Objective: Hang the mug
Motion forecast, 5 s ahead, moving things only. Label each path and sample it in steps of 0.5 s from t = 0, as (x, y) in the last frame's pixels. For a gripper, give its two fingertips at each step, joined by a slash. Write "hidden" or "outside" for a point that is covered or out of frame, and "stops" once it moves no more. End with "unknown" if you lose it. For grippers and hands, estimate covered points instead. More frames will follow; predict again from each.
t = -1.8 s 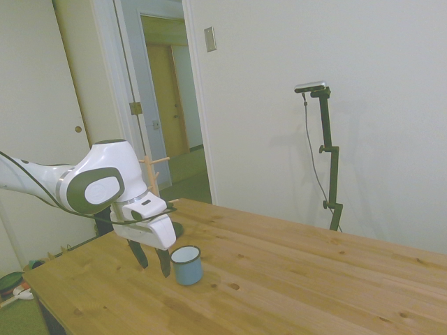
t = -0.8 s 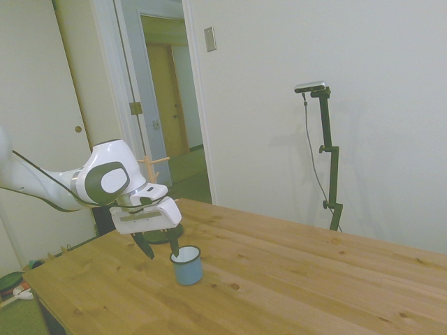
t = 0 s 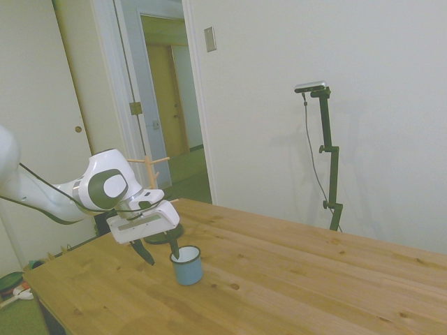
blue enamel mug: (186, 265) (186, 265) (185, 265) (184, 265) (181, 264) (167, 260) (133, 252) (109, 229) (97, 203) (95, 184) (102, 173)
gripper: (176, 256)/(154, 262) (179, 259)/(157, 265) (179, 259)/(158, 265) (176, 261)/(162, 265) (173, 263)/(166, 264) (166, 262)/(165, 262) (120, 253)/(119, 253) (99, 224)/(99, 224) (91, 201)/(91, 201) (88, 183)/(88, 183) (95, 170)/(95, 170)

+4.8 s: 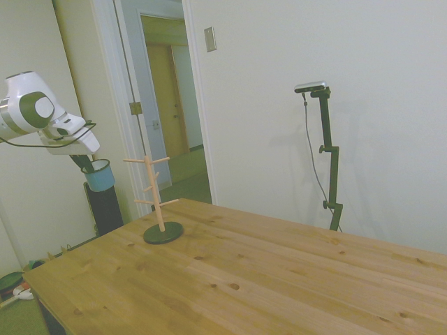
blue enamel mug: (98, 175) (107, 169) (114, 163) (109, 164) (111, 164) (114, 164) (112, 164) (114, 163) (124, 162) (132, 168) (134, 171)
gripper: (92, 173)/(92, 173) (101, 165)/(101, 165) (108, 162)/(108, 162) (101, 163)/(101, 163) (106, 161)/(106, 161) (107, 162)/(107, 162) (106, 164)/(106, 164) (108, 161)/(108, 161) (118, 160)/(118, 160) (127, 163)/(127, 163) (126, 170)/(126, 170)

